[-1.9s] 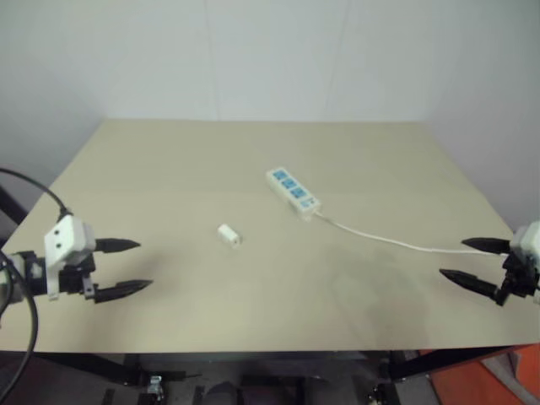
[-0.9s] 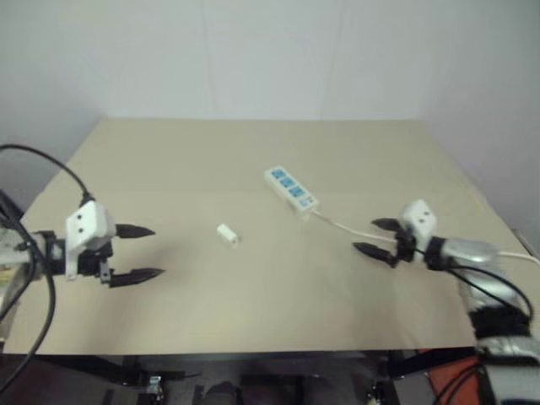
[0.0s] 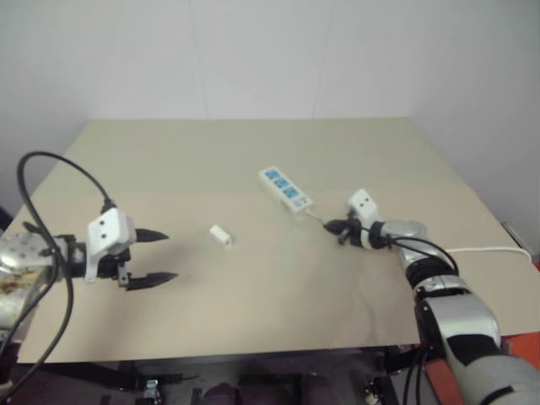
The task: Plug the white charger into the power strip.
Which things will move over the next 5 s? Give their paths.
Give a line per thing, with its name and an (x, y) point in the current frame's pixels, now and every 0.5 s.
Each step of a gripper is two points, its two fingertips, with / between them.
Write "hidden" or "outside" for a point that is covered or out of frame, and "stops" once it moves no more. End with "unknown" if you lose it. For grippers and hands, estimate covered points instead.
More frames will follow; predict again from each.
white power strip with blue sockets: (285, 191) (310, 227) (310, 227) (310, 227) (310, 227) (305, 227) (300, 226) (300, 226) (300, 226) (293, 232) (276, 247)
left gripper: (170, 237)/(178, 274) (172, 240)/(181, 278) (175, 242)/(182, 279) (178, 243)/(184, 280) (181, 243)/(186, 279) (203, 235)/(197, 262) (225, 227)/(209, 244) (230, 228)/(214, 240) (228, 230)/(216, 240) (234, 229)/(226, 239) (249, 225)/(245, 236)
right gripper: (324, 224)/(322, 226) (359, 263)/(357, 267) (352, 254)/(342, 261) (346, 244)/(327, 256) (339, 236)/(313, 251) (336, 235)/(311, 251) (332, 234)/(309, 250) (332, 234)/(309, 250) (332, 234)/(309, 250) (325, 236)/(305, 254) (309, 242)/(297, 266)

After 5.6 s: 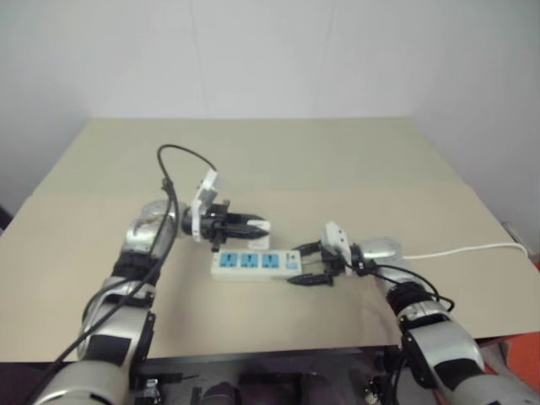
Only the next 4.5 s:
white charger: (259, 235) (267, 247) (269, 256) (269, 253) (269, 252) (270, 257) (270, 260) stops
left gripper: (267, 220)/(269, 233) (274, 233)/(277, 246) (277, 242)/(280, 254) (276, 239)/(280, 252) (276, 238)/(279, 251) (277, 244)/(280, 257) (278, 247)/(280, 260) (278, 250)/(280, 264) (277, 252)/(279, 267) (260, 252)/(260, 280)

